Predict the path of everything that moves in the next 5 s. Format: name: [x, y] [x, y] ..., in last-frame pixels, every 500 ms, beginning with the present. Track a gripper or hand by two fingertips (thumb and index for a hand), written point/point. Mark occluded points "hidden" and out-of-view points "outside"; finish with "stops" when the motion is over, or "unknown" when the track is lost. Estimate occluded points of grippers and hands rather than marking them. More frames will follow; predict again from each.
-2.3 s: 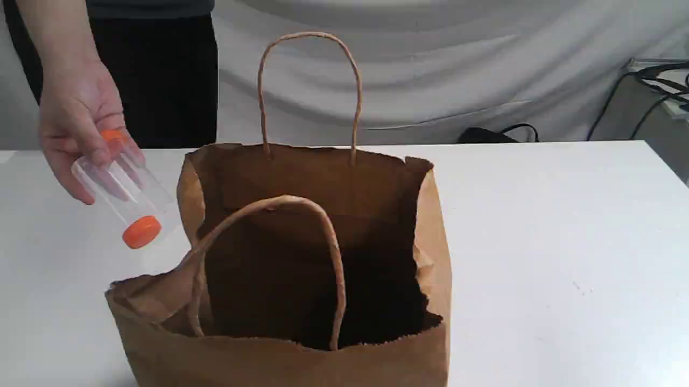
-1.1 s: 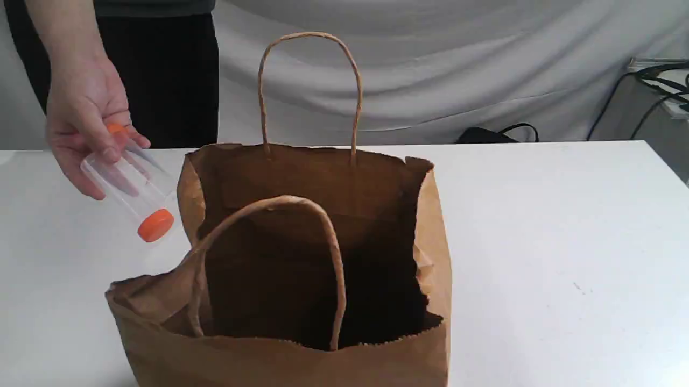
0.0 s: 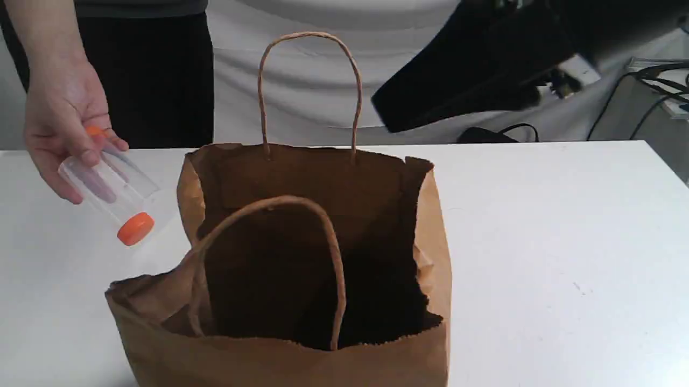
clear tube with orange cap: [107, 198] [109, 198] [110, 198] [110, 200] [103, 211] [100, 219] [103, 224] [81, 232] [94, 223] [79, 223] [65, 224]
clear tube with orange cap: [122, 164] [123, 165] [124, 166] [124, 168] [118, 177] [116, 185] [119, 191] [100, 200] [110, 190] [97, 191] [84, 191]
left gripper: outside outside outside outside outside outside outside outside [189, 47]/[178, 67] [210, 52]/[197, 70] [230, 57]/[217, 74]
right gripper: [374, 100]/[390, 129] [361, 176]/[378, 206] [348, 251]/[367, 283] [331, 303]/[350, 335] [294, 262]/[313, 292] [277, 235]/[295, 264] [289, 232]/[306, 260] [289, 232]/[306, 260] [289, 232]/[306, 261] [293, 234]/[310, 262] [298, 235]/[315, 264]
human hand: [91, 161]/[78, 201] [93, 162]/[79, 201] [95, 163]/[81, 201] [96, 165]/[81, 203] [89, 173]/[73, 212] [87, 180]/[70, 220] [93, 186]/[75, 226] [69, 192]/[50, 233] [82, 185]/[64, 225] [67, 185]/[49, 225] [53, 184]/[34, 225]

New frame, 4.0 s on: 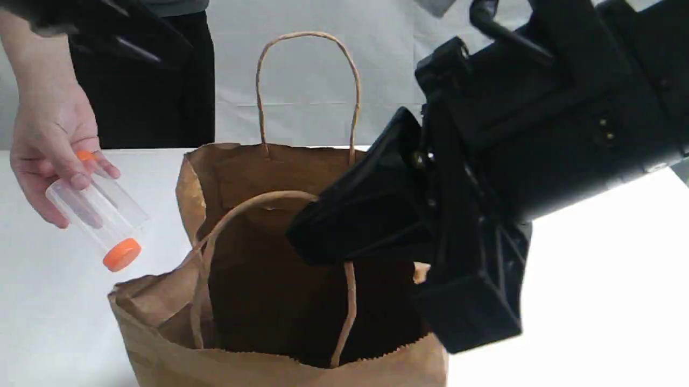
brown paper bag: [298, 295] [297, 295] [297, 295] [296, 296] [296, 296] [296, 296] [298, 297] [312, 282] [325, 261] [328, 255] [329, 241]
clear tube with orange cap: [94, 223] [79, 223] [65, 224] [55, 224] [63, 223] [46, 220] [34, 220] [18, 219] hidden hidden hidden
clear tube with orange cap: [110, 190] [97, 191] [84, 191] [75, 191] [82, 191] [67, 188] [54, 188] [37, 186] hidden [262, 113] hidden
left gripper: [189, 47]/[178, 67] [210, 52]/[197, 70] [230, 57]/[217, 74] [246, 70]/[232, 87] [246, 120]/[231, 135] [250, 175]/[235, 191] [257, 189]/[242, 204] [257, 184]/[241, 200] [247, 153]/[231, 170] [244, 138]/[228, 155] [254, 120]/[238, 137]
right gripper: [289, 232]/[306, 261] [293, 234]/[310, 262] [298, 235]/[315, 264] [301, 236]/[319, 264] [301, 236]/[319, 264] [300, 235]/[318, 263] [299, 230]/[316, 258] [281, 122]/[299, 154] outside outside outside
human hand: [82, 185]/[64, 225] [67, 185]/[49, 225] [53, 184]/[34, 225] [43, 184]/[23, 225] [51, 184]/[32, 224] [36, 178]/[16, 220] [22, 179]/[5, 220] [8, 175]/[0, 217] outside [185, 86]/[225, 85] outside

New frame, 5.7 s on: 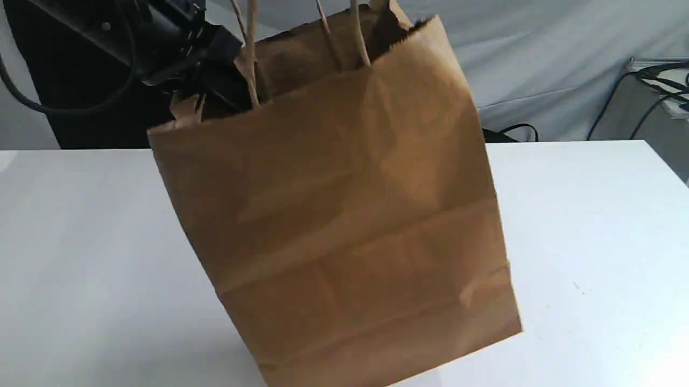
brown paper bag: [340, 198] [340, 213] [339, 228] [340, 238] [342, 238] [346, 238] stops
left gripper: [259, 97]/[244, 112] [269, 115]/[256, 130] [279, 134]/[267, 148] [287, 143]/[276, 157] [293, 139]/[282, 153] [262, 105]/[251, 121] [231, 72]/[220, 89] [180, 41]/[168, 60] [113, 131]/[101, 154] [28, 209]/[29, 237] outside
right gripper: outside outside outside [346, 138]/[350, 168] [348, 134]/[352, 164] [342, 136]/[346, 167] [337, 138]/[339, 170] [379, 98]/[385, 129] [568, 151]/[575, 183] [610, 134]/[607, 167] [579, 213]/[572, 242]

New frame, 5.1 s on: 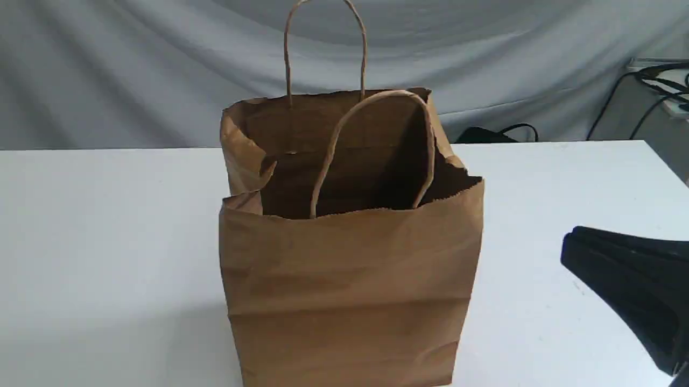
right gripper: [570, 233]/[562, 261] [570, 232]/[562, 260] [570, 230]/[563, 258] [597, 213]/[589, 241] outside outside outside outside outside outside outside

